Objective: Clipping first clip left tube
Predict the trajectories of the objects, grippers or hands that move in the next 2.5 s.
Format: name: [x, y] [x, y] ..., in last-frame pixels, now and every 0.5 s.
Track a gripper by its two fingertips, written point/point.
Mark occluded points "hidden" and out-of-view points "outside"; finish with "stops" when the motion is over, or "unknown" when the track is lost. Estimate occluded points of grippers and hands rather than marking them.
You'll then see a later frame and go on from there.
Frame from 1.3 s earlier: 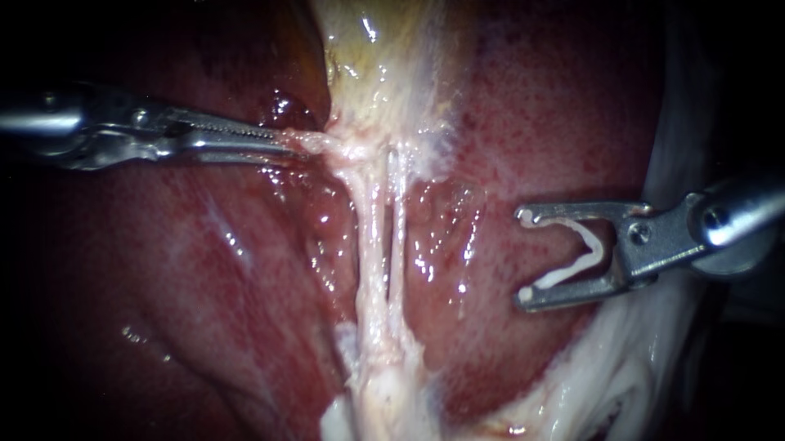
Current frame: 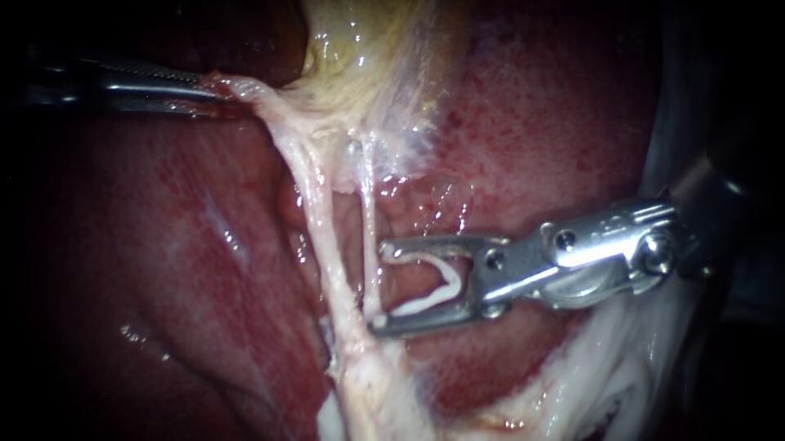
white surgical clip: [424, 283] [395, 294] [367, 309] [343, 321] [339, 323] [335, 326]
right gripper: [383, 249]/[373, 327] [357, 263]/[347, 336] [331, 280]/[323, 349] [304, 295]/[300, 356] [297, 308]/[296, 352] [291, 321]/[292, 348]

